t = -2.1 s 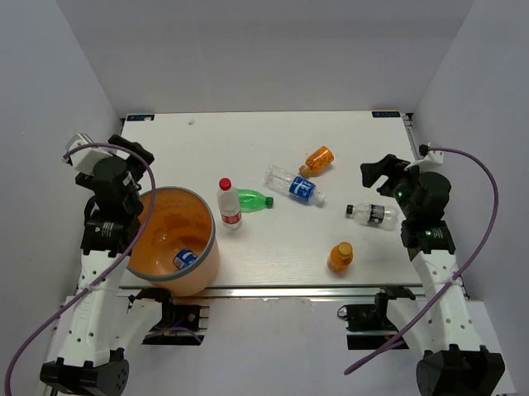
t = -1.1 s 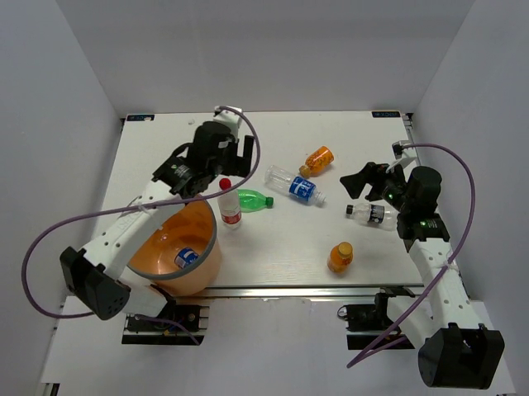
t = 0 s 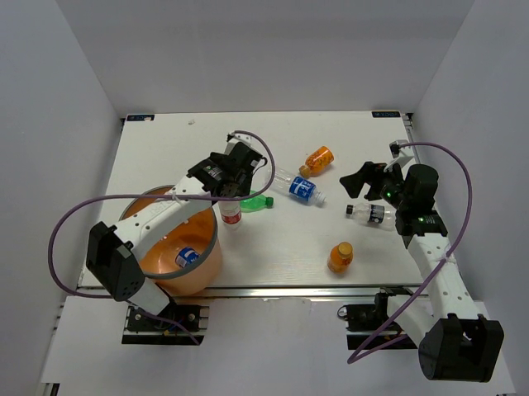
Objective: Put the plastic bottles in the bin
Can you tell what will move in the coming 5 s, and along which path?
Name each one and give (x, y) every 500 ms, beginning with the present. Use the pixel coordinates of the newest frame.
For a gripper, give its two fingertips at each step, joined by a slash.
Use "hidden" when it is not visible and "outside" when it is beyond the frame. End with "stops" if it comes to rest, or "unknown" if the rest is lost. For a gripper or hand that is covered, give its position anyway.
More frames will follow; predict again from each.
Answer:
clear bottle with red cap and label: (229, 205) (228, 198) (229, 174) (194, 175) (175, 204) (190, 237) (190, 225) (185, 220) (186, 214) stops
clear bottle with blue label: (294, 186) (294, 186) (294, 186) (294, 186) (294, 186) (294, 186) (294, 186) (294, 186) (294, 186) (293, 185) (276, 180)
orange bin with grey rim: (172, 240) (172, 240) (172, 240) (172, 240) (172, 239) (172, 238) (172, 238) (174, 237) (179, 227) stops
small bottle with blue label: (187, 257) (187, 257) (187, 257) (187, 257) (188, 257) (188, 257) (188, 257) (189, 255) (194, 244) stops
robot's left gripper: (217, 183)/(239, 187) (221, 184)/(234, 186) (219, 154)/(233, 154) (154, 168)/(166, 162) (138, 203)/(150, 195) (133, 210)/(160, 191) (177, 153)/(209, 138) (204, 124)/(232, 119) (231, 157)/(256, 157) (208, 143)/(235, 140) (159, 159)/(186, 147)
robot's right gripper: (341, 178)/(362, 176) (341, 178)/(362, 176) (340, 179)/(360, 177) (339, 180)/(359, 177) (337, 181)/(357, 178) (319, 193)/(336, 179) (283, 211)/(293, 188) (283, 205)/(295, 186) (301, 187)/(319, 171) (297, 191)/(315, 178) (297, 190)/(306, 182)

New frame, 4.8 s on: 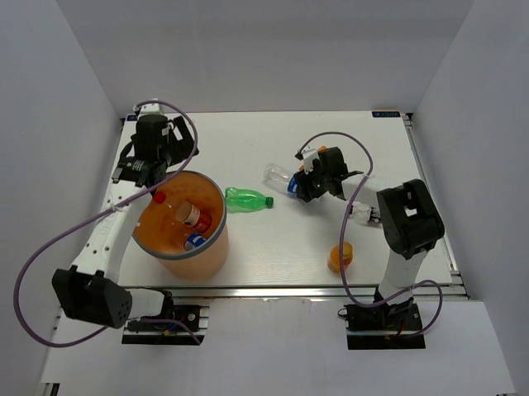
clear bottle with blue label: (292, 183) (240, 174) (194, 210) (184, 229) (202, 225) (203, 224) (203, 224) (203, 226) (202, 230) stops
green bottle: (248, 200) (248, 200) (248, 200) (248, 200) (248, 200) (248, 200) (251, 187) (231, 166) (201, 211) (206, 211) (207, 211)
robot's left gripper: (165, 154)/(192, 144) (143, 162)/(169, 144) (130, 164)/(153, 145) (131, 160)/(154, 141) (125, 165)/(149, 150) (129, 161)/(154, 149) (131, 161)/(156, 150) (129, 162)/(154, 150) (125, 168)/(150, 154) stops
robot's right gripper: (298, 195)/(309, 187) (258, 172)/(263, 155) (212, 209)/(206, 181) (213, 209)/(211, 176) (263, 190)/(274, 166) (242, 198)/(250, 180) (241, 205)/(248, 191) (200, 178)/(206, 154) (207, 192)/(213, 162) (295, 136)/(319, 135) (310, 152)/(329, 165)

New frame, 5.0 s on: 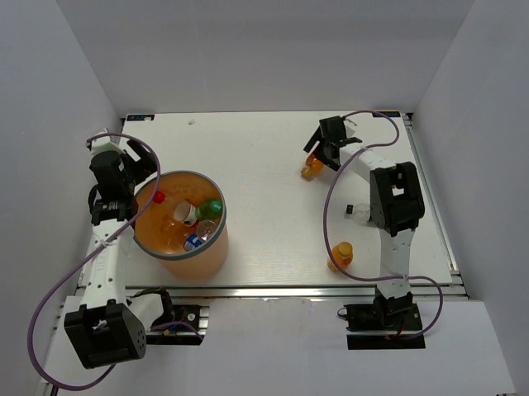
orange bottle with patterned label: (316, 163) (315, 164) (254, 153) (191, 232) (176, 251) stops
orange juice bottle with yellow cap: (341, 257) (341, 257) (341, 257) (341, 257) (341, 257) (341, 257) (332, 239) (294, 214) (205, 217) (170, 236) (171, 239)
robot's left gripper: (126, 169)/(151, 155) (125, 168)/(149, 154) (125, 168)/(150, 154) (127, 168)/(151, 154) (135, 158)/(159, 146) (179, 143)/(204, 138) (167, 145)/(194, 140) (149, 153)/(178, 145) (140, 159)/(168, 147) (138, 163)/(166, 150) (141, 164)/(168, 152)
robot's right gripper: (310, 152)/(328, 164) (307, 155)/(323, 162) (225, 143)/(240, 132) (192, 202)/(199, 178) (295, 189)/(319, 181) (326, 232)/(352, 230) (327, 256)/(346, 256) (290, 205)/(307, 197) (193, 202)/(202, 178) (218, 197)/(230, 172) (364, 196)/(383, 212)

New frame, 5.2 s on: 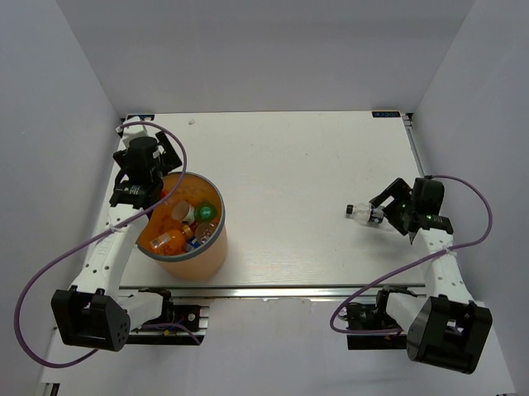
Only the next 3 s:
clear bottle with black cap and label: (372, 215) (372, 214) (368, 205) (316, 183) (228, 184) (181, 237) (182, 246)
robot's left gripper: (142, 165)/(169, 153) (142, 163)/(169, 151) (141, 160)/(169, 148) (142, 160)/(169, 148) (133, 163)/(160, 147) (121, 165)/(147, 146) (125, 166)/(151, 148)
robot's right gripper: (372, 201)/(390, 219) (382, 200)/(395, 221) (381, 192)/(390, 211) (347, 153)/(360, 163) (203, 164)/(212, 147) (169, 187)/(182, 172) (293, 147)/(314, 146)

